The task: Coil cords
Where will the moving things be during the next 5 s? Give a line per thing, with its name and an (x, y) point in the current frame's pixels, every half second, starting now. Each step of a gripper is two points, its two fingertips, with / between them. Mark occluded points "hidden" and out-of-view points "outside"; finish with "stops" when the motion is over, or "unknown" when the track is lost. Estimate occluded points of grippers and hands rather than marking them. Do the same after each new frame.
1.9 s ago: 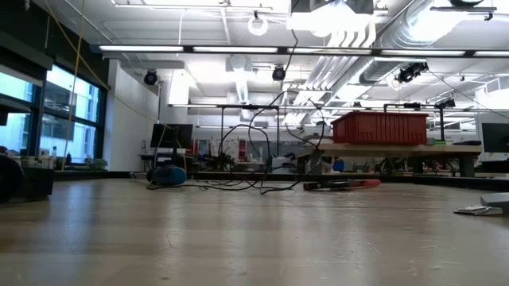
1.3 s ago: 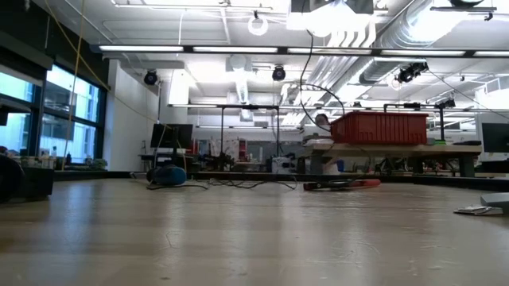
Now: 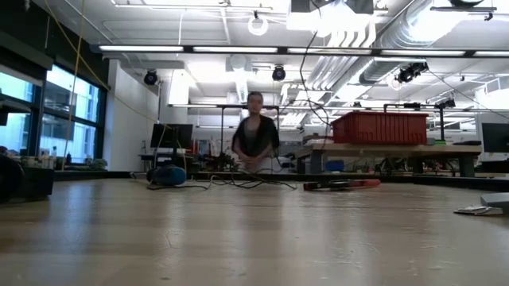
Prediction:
black cord: (290, 145) (281, 146) (271, 153) (268, 147) (267, 137) (247, 138) (249, 137) (248, 139) (249, 152) (257, 161) (254, 174)
black spool: hidden hidden hidden hidden hidden hidden hidden hidden hidden (319, 169) (339, 170)
right gripper: outside outside outside outside outside outside outside outside outside (273, 16)/(327, 25) (310, 73)/(328, 81)

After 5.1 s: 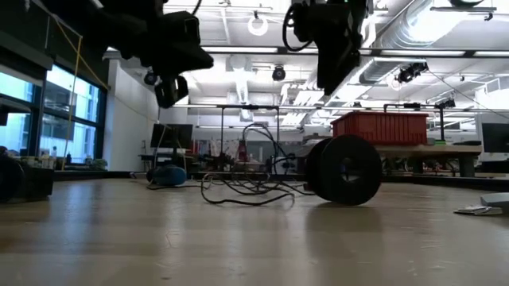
black cord: (253, 176) (253, 175) (253, 176) (253, 177) (253, 177) (257, 174) (269, 165) (261, 159) stops
black spool: (344, 170) (344, 170) (344, 170) (345, 169) (349, 165) (354, 137) hidden hidden hidden hidden hidden
left gripper: (212, 63)/(187, 93) (294, 84)/(277, 110) (330, 117)/(314, 135) (334, 142)/(317, 154) (334, 145)/(323, 154) (336, 121)/(328, 127) outside outside outside outside outside
right gripper: (320, 87)/(328, 95) (350, 66)/(359, 71) (369, 45)/(378, 50) (374, 32)/(382, 37) (369, 28)/(377, 34) (366, 25)/(374, 33) outside outside outside outside outside

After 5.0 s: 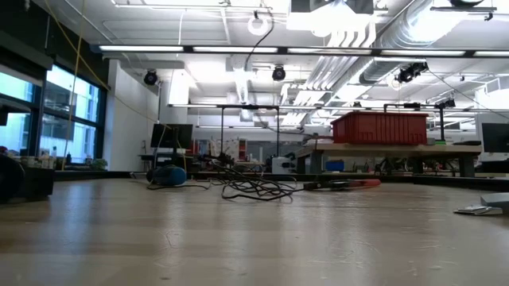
black cord: (263, 160) (261, 162) (265, 160) (263, 160) (259, 160) (255, 160) (251, 160) stops

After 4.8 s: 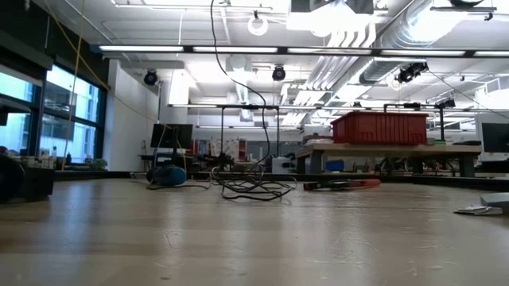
black cord: (249, 160) (249, 160) (249, 160) (251, 159) (252, 159) (247, 158) (239, 157) stops

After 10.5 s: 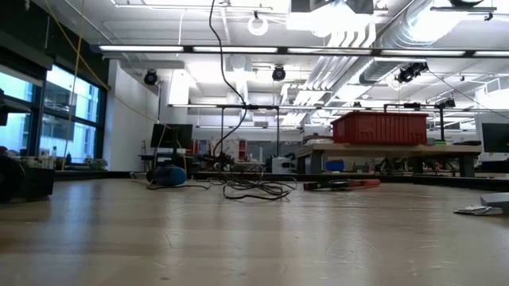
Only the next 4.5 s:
black cord: (241, 157) (241, 157) (239, 157) (237, 156) (240, 155) (244, 155) (247, 155) (261, 153) (270, 149) (270, 149)

